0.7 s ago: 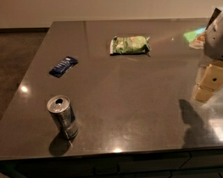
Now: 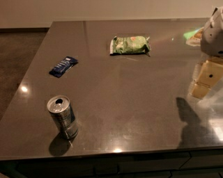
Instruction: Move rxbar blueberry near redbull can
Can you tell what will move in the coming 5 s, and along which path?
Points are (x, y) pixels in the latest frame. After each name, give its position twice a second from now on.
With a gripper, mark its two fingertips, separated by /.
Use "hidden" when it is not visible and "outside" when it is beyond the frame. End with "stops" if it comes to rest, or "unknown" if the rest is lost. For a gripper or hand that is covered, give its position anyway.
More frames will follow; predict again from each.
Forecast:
blue rxbar blueberry bar: (64, 67) (64, 67) (64, 67) (64, 67) (64, 67) (64, 67) (64, 67) (63, 67) (63, 67) (67, 67) (74, 68)
robot gripper: (193, 100)/(187, 43) (165, 82)/(160, 34) (140, 75)/(135, 31) (116, 72)/(112, 31) (94, 74)/(94, 36) (76, 77)/(80, 44) (62, 79)/(69, 51) (59, 77)/(66, 55) (57, 74)/(63, 59) (63, 73)/(67, 60) (70, 74)/(73, 60)

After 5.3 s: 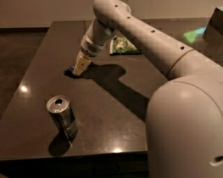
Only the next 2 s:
blue rxbar blueberry bar: (79, 68) (86, 72) (93, 76) (101, 89) (105, 101)
robot gripper: (76, 74)/(78, 61) (85, 80)/(84, 64) (94, 86)/(90, 68) (105, 99)/(96, 79) (110, 113)/(99, 91)

